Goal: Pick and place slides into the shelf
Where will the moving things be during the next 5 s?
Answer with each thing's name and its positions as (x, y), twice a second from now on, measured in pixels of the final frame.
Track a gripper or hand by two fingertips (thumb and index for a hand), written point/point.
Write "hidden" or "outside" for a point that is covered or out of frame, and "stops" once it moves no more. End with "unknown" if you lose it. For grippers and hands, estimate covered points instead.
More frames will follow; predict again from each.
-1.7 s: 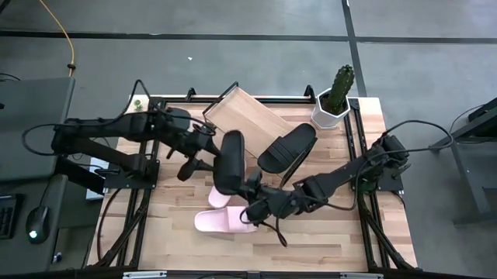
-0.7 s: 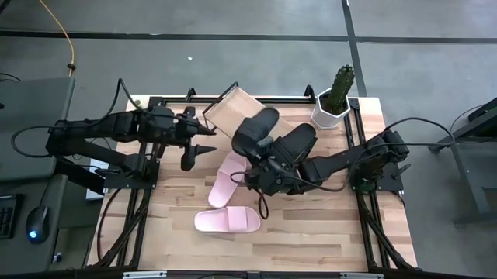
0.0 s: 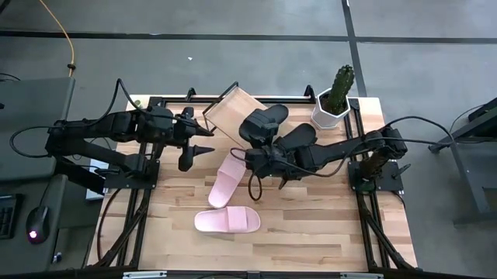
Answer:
black slide sandal: (264, 126) (264, 130) (264, 133) stops
robot's left gripper: (214, 135)/(214, 148) (214, 135)/(214, 148) (214, 135)/(214, 148) (214, 136)/(214, 149) (214, 138)/(214, 151) (214, 139)/(214, 151) (214, 139)/(214, 151) (214, 139)/(213, 152) (213, 140)/(213, 152) (212, 140)/(212, 153) (208, 147)/(208, 160)
robot's right gripper: (249, 137)/(249, 137) (251, 139)/(251, 138) (250, 143)/(250, 143) (251, 148)/(251, 147) (249, 150)/(249, 149) (249, 149)/(251, 142) (249, 155)/(250, 148) (250, 156)/(252, 145) (252, 159)/(254, 148) (249, 167)/(249, 155) (249, 182)/(250, 170)

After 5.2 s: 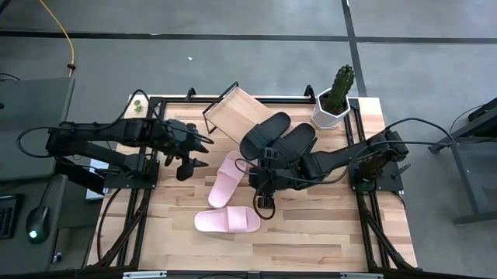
robot's left gripper: (208, 153)/(208, 165) (218, 163)/(216, 175) (218, 168)/(216, 181) (221, 168)/(220, 178) (224, 170)/(222, 180) (226, 164)/(224, 174) (229, 160)/(228, 169) (228, 166)/(228, 167) (228, 167)/(228, 167) stops

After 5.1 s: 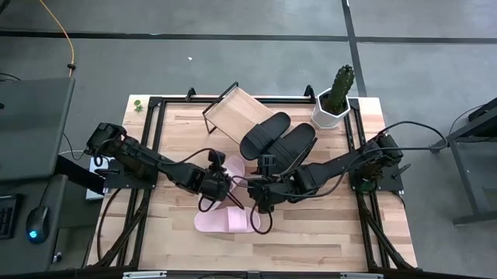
pink slide sandal: (223, 184) (218, 181) (215, 178) (213, 175) (212, 168) (214, 154) (218, 141) (224, 127) (230, 119) (235, 117) (238, 117)
robot's left gripper: (226, 169)/(226, 170) (223, 167)/(223, 167) (217, 165)/(217, 165) (214, 162)/(214, 162) (213, 156)/(213, 156) (213, 141)/(213, 141) (221, 124)/(221, 125) (225, 111)/(225, 111) (231, 104)/(231, 104) (237, 104)/(237, 104) (240, 102)/(240, 102)

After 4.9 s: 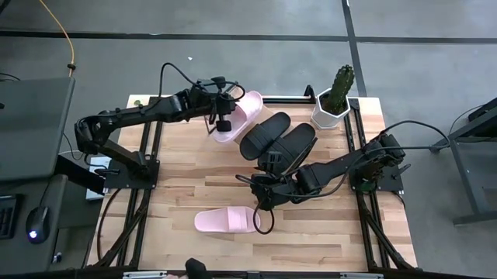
pink slide sandal: (238, 117) (241, 119) (241, 118) (243, 119) (246, 121) stops
human hand: (187, 277)/(175, 275) (195, 274)/(182, 271) (193, 272)/(179, 271) (197, 272)/(182, 271) (202, 275)/(188, 274) (205, 277)/(191, 275) outside outside outside outside outside
robot's left gripper: (239, 102)/(239, 102) (243, 104)/(243, 104) (242, 102)/(242, 102) (244, 104)/(244, 104) (250, 108)/(250, 108) (252, 108)/(252, 110) (251, 108)/(252, 110) (250, 107)/(250, 117) (252, 111)/(252, 121) (247, 120)/(247, 130) (243, 131)/(242, 142)

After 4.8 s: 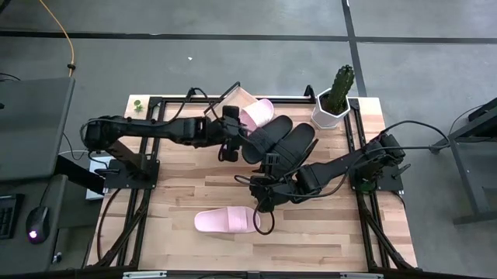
robot's left gripper: (246, 125)/(246, 136) (236, 141)/(236, 150) (227, 163)/(226, 170) (215, 183)/(214, 191) (209, 202)/(209, 209) (217, 226)/(217, 233) (218, 233)/(218, 239) (222, 228)/(223, 234) (224, 224)/(226, 229) (232, 227)/(233, 232) (234, 221)/(235, 227)
robot's right gripper: (252, 184)/(253, 172) (252, 185)/(253, 173) (252, 185)/(253, 174) (252, 185)/(253, 174) (252, 188)/(253, 176) (256, 202)/(256, 190) (258, 210)/(258, 198) (261, 216)/(260, 204) stops

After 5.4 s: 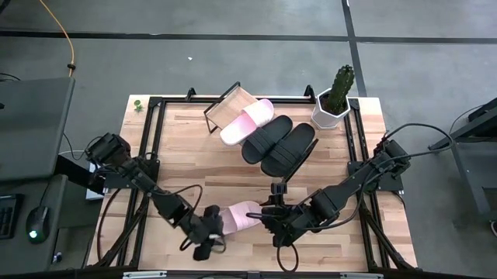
pink slide sandal: (232, 220) (232, 220) (232, 220) (232, 220) (233, 220) (234, 220) (235, 219) (240, 216) (243, 212) (245, 206) (247, 199)
robot's left gripper: (224, 238)/(222, 245) (224, 214)/(222, 220) (231, 208)/(229, 214) (234, 213)/(230, 220) (240, 210)/(235, 221) (245, 209)/(241, 218) (245, 213)/(244, 216) (245, 212)/(245, 213) (248, 203)/(248, 204) (251, 198)/(251, 199) (250, 190)/(250, 191)

